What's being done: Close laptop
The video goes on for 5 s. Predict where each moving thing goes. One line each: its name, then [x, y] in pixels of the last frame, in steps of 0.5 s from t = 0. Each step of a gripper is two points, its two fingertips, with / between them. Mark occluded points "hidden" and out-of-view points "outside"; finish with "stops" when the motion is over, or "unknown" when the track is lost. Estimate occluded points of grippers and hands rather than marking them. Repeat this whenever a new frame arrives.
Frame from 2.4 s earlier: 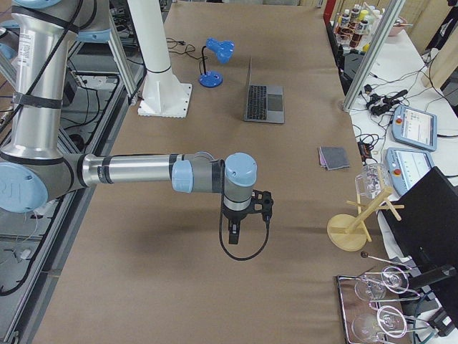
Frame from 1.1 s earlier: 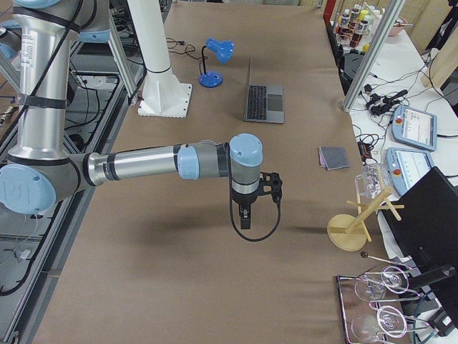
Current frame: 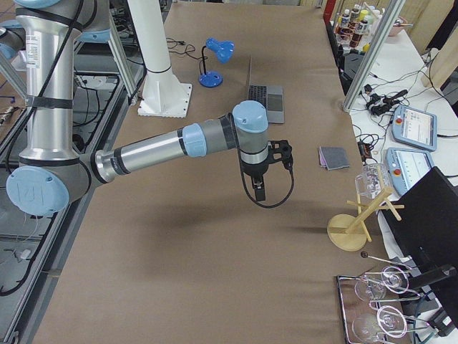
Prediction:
robot's left gripper: outside [279, 4]/[272, 6] [269, 26]/[265, 26] [261, 38]/[258, 38] [249, 46]/[248, 46] [244, 53]/[244, 53] [244, 56]/[244, 56] [244, 57]/[244, 57] [244, 59]/[244, 59] [249, 63]/[249, 63] [256, 67]/[256, 67]
robot's right gripper: [256, 176]/[260, 199] [254, 147]/[256, 169] [252, 119]/[250, 138] [240, 104]/[236, 121] [232, 93]/[230, 100] [226, 89]/[226, 89] [227, 85]/[227, 85] [239, 86]/[239, 86] [250, 88]/[250, 88] [255, 90]/[255, 90] [261, 92]/[261, 92]

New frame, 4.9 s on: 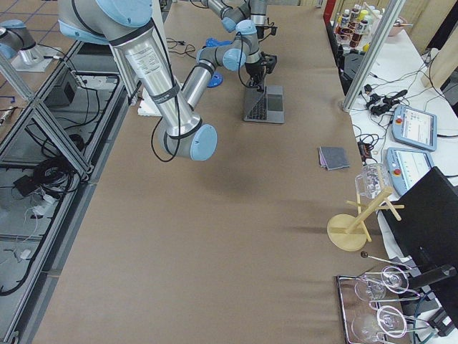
robot's left gripper: [254, 66]/[254, 66] [262, 68]/[262, 68] [271, 70]/[271, 70] [277, 74]/[277, 74] [279, 76]/[279, 76] [280, 78]/[280, 78] [278, 83]/[278, 83] [277, 85]/[277, 85] [279, 81]/[279, 81] [282, 58]/[281, 61] [282, 16]/[277, 22]
robot's right gripper: [260, 91]/[260, 91] [266, 94]/[266, 94] [269, 97]/[269, 97] [272, 98]/[272, 98] [277, 103]/[277, 103] [279, 107]/[279, 107] [279, 111]/[279, 111] [278, 113]/[278, 113] [284, 111]/[284, 111] [284, 120]/[283, 126] [273, 160]/[273, 176]

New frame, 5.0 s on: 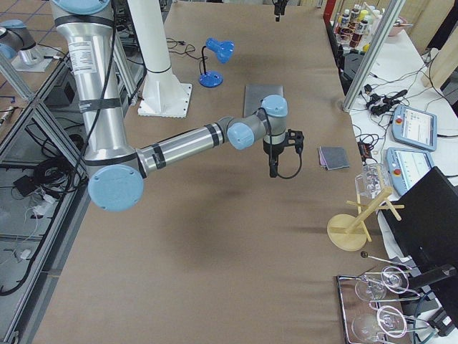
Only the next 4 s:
robot's left gripper: [282, 16]/[277, 22] outside outside outside outside outside stops
robot's right gripper: [273, 160]/[273, 176] [242, 211]/[243, 234] [223, 227]/[223, 252] [218, 229]/[216, 255] [217, 228]/[215, 254] [214, 230]/[212, 255] [212, 231]/[209, 257] stops

